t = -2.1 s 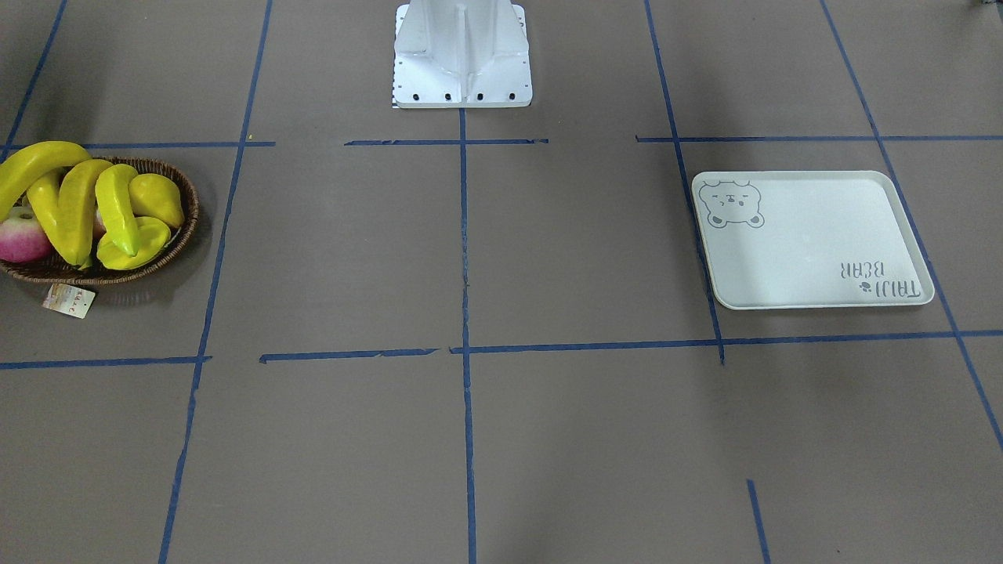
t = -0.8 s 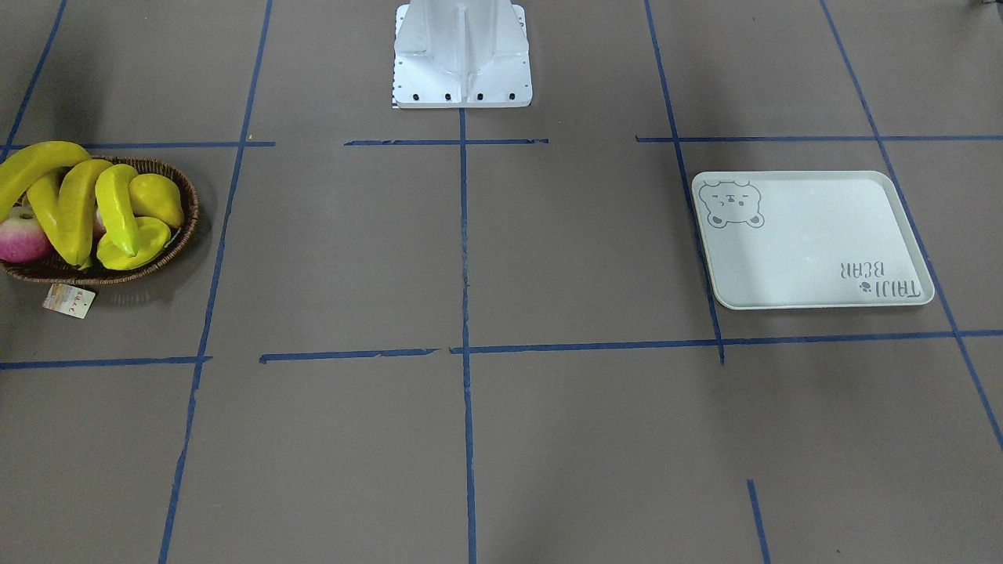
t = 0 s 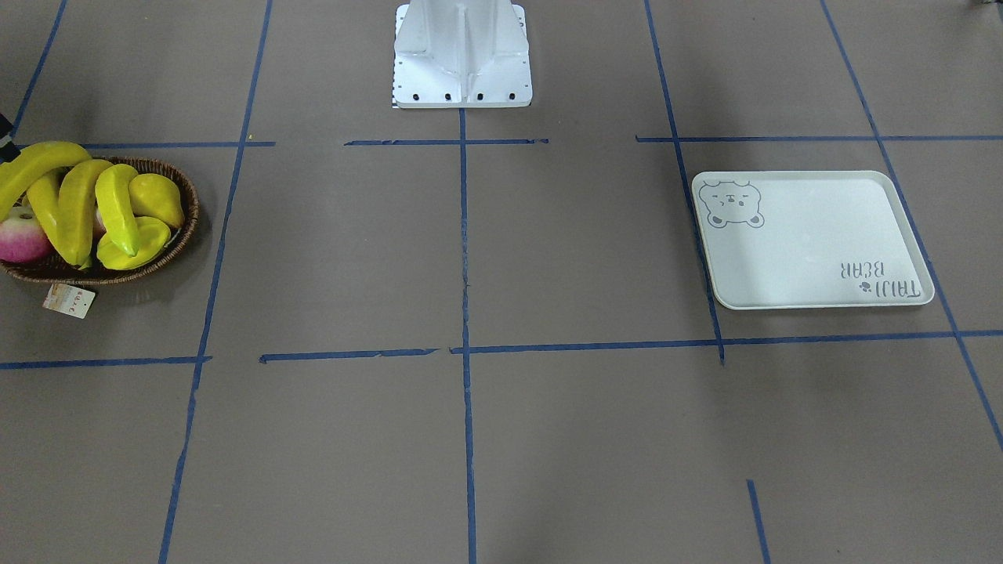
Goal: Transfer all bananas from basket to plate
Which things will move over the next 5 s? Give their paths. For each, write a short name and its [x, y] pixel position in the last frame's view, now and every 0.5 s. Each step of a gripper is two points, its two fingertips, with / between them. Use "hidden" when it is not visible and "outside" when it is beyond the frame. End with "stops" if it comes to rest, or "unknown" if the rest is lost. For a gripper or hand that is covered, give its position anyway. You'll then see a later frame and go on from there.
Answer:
yellow banana: [27, 168] [27, 168] [27, 168] [27, 168] [23, 173] [34, 159] [56, 144] [132, 162] [208, 180] [277, 187] [342, 185]
robot's left gripper: outside outside outside outside outside outside outside outside outside outside/[952, 217] [882, 249]/[831, 233]
robot's right gripper: [12, 159]/outside [50, 164]/outside [60, 160]/[6, 142] [71, 161]/[23, 146] [62, 165]/[30, 154] [60, 160]/[37, 154] [86, 132]/[64, 128] [157, 121]/[137, 123] [228, 154]/[209, 161] [297, 169]/[280, 177] [376, 165]/[359, 174]

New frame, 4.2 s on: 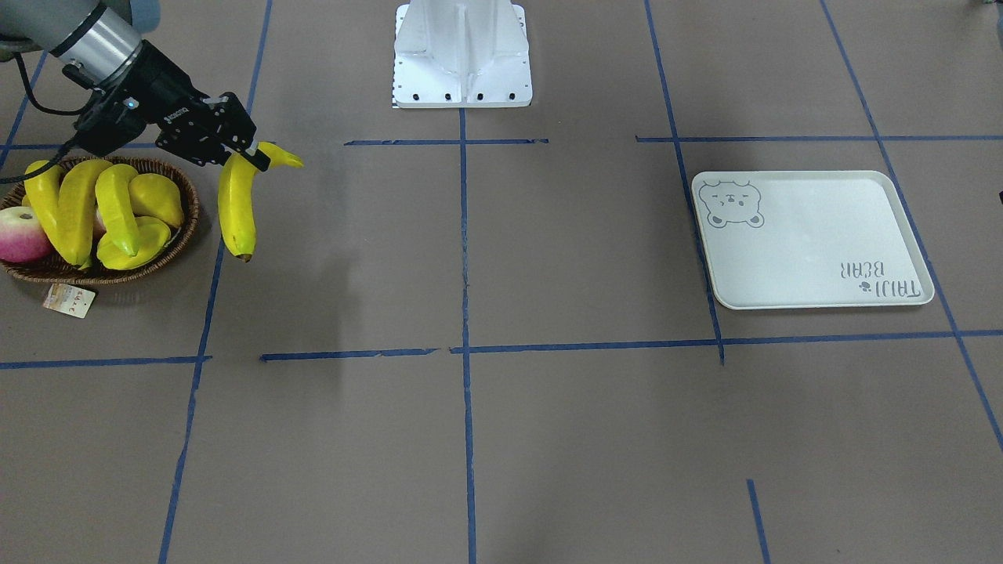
yellow banana: [240, 188] [305, 186] [370, 184] [435, 182] [462, 181] [476, 179] [482, 177] [483, 177] [485, 179] [488, 181] [500, 186]
robot's left gripper: outside [960, 245]/[901, 229] [826, 245]/[780, 228] [681, 224]/[636, 208] [575, 212]/[527, 198] [519, 204]/[469, 193] [497, 204]/[452, 195] [490, 206]/[455, 199] [481, 206]/[464, 203] [484, 205]/[467, 202] [493, 210]/[476, 208]
robot's right gripper: [257, 167]/[240, 175] [330, 168]/[313, 176] [407, 163]/[390, 172] [460, 159]/[442, 169] [486, 157]/[468, 167] [499, 157]/[481, 167] [501, 155]/[483, 165] [501, 154]/[484, 164] [502, 154]/[484, 164] [506, 148]/[476, 166] [508, 137]/[464, 164]

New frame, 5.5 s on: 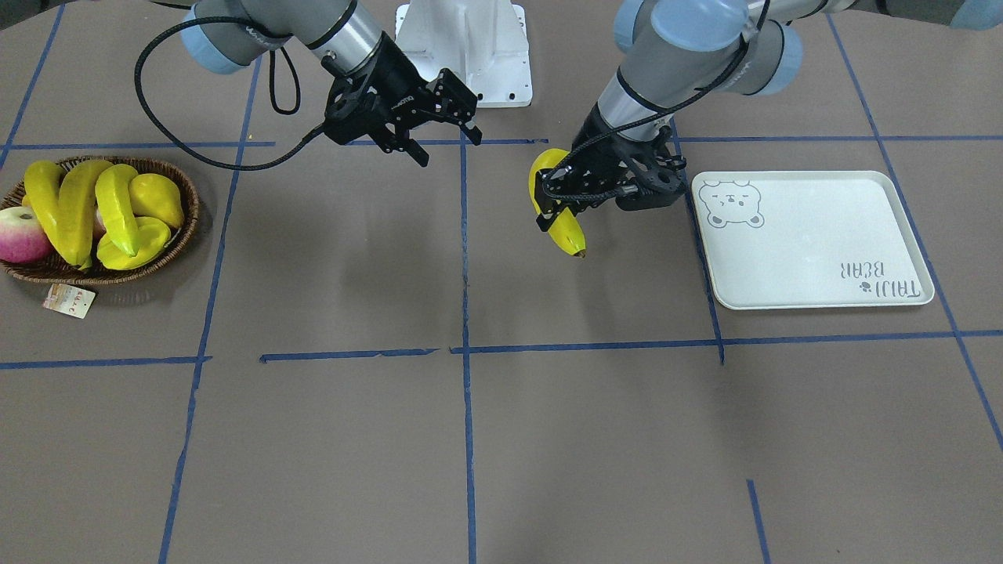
yellow banana: [550, 201] [612, 186] [691, 178] [805, 184] [868, 209] [886, 225] [892, 238] [896, 249] stops
robot's left gripper: [548, 228]/[531, 229] [622, 209]/[607, 216] [705, 201]/[690, 211] [819, 205]/[806, 217] [883, 226]/[871, 236] [908, 250]/[897, 259] [910, 261]/[900, 270] [920, 254]/[895, 275] [911, 241]/[879, 257] [906, 239]/[872, 251] [905, 239]/[871, 251]
robot's right gripper: [481, 141]/[433, 162] [416, 166]/[362, 175] [324, 168]/[263, 175] [197, 172]/[131, 185] [83, 170]/[11, 187] [52, 164]/outside [51, 164]/outside [51, 164]/outside [51, 163]/outside [83, 165]/[15, 175] [137, 176]/[71, 188]

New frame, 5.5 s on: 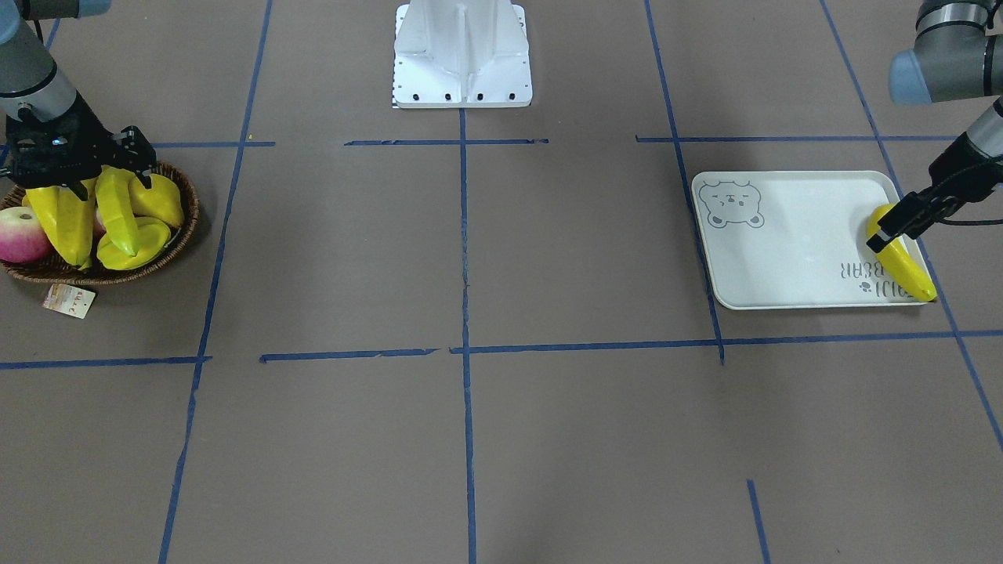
bright yellow curved banana: [114, 204] [114, 204] [117, 201] [126, 194] [135, 187] [151, 181] [195, 179] [239, 177] [312, 173] [386, 168] [459, 163]
robot's left gripper: [904, 239]/[871, 251] [905, 239]/[871, 251] [905, 239]/[871, 251] [905, 239]/[871, 251] [900, 240]/[867, 251] [873, 235]/[837, 241] [829, 237]/[790, 230] [720, 228]/[683, 218] [603, 213]/[563, 202] [521, 203]/[476, 192] [497, 203]/[452, 194]
robot's right gripper: [147, 186]/[87, 197] [145, 191]/[93, 200] [143, 194]/[102, 201] [136, 195]/[109, 200] [144, 180]/[118, 186] [162, 166]/[136, 172] [196, 163]/[173, 171] [281, 175]/[263, 186] [374, 178]/[356, 190] [449, 165]/[429, 177] [475, 153]/[455, 166]

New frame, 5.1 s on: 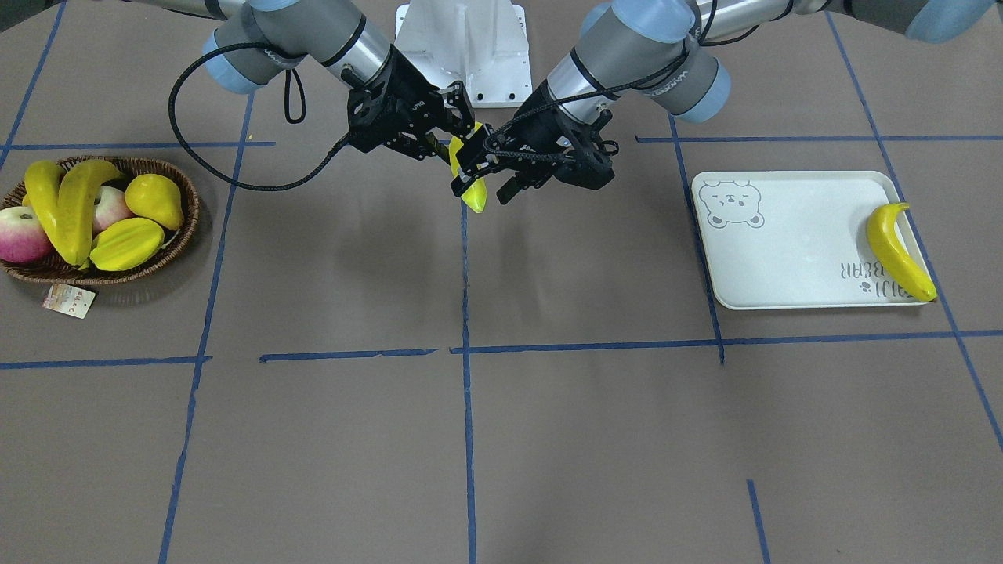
bright yellow curved banana: [467, 163] [468, 162] [468, 161] [469, 160] [507, 168] [549, 177] [598, 187] [705, 208] [811, 236] [846, 249] [870, 260]
robot's left gripper: [495, 203]/[451, 194] [485, 205]/[447, 199] [472, 206]/[452, 203] [469, 202]/[451, 199] [474, 204]/[457, 201] [524, 232]/[507, 233] [602, 234]/[584, 240] [722, 245]/[708, 256] [846, 264]/[835, 278] [899, 280]/[892, 294] [906, 290]/[900, 303]
robot's right gripper: [476, 153]/[456, 165] [482, 149]/[462, 161] [482, 150]/[462, 162] [483, 150]/[460, 164] [487, 139]/[441, 168] [472, 144]/[423, 167] [429, 138]/[374, 152] [359, 146]/[298, 156] [289, 148]/[224, 159] [257, 144]/[191, 156] [256, 141]/[190, 153]

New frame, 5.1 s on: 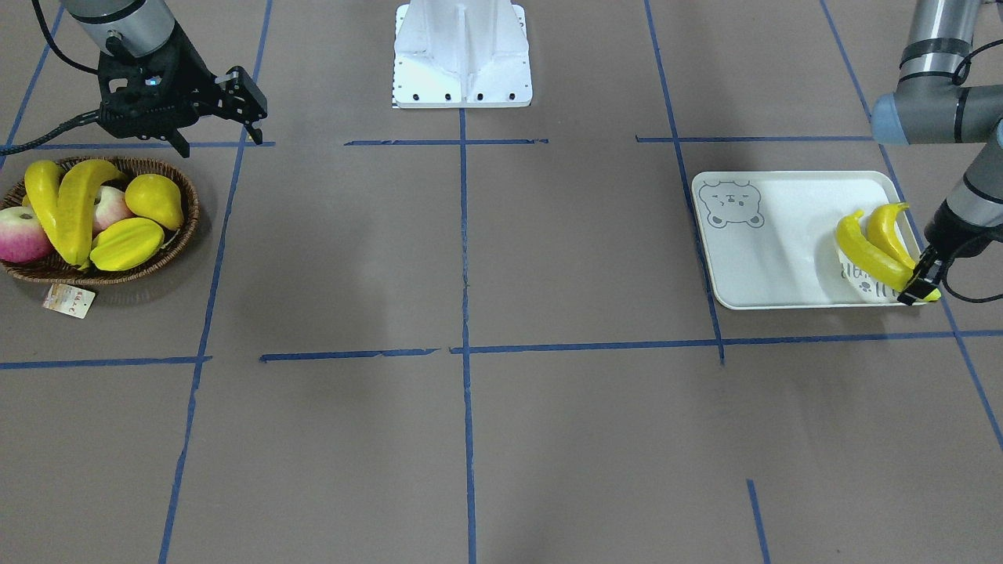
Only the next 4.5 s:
robot's left gripper: [907, 291]/[901, 304] [910, 281]/[898, 306] [914, 263]/[899, 291] [834, 239]/[807, 256] [812, 232]/[783, 247] stops
robot's right gripper: [256, 140]/[190, 153] [256, 139]/[189, 151] [218, 140]/[150, 152] [134, 130]/[64, 144] [102, 150]/[36, 159] [119, 165]/[57, 163] [116, 171]/[56, 168] [116, 180]/[67, 177] [107, 183]/[82, 182] [113, 167]/[87, 167]

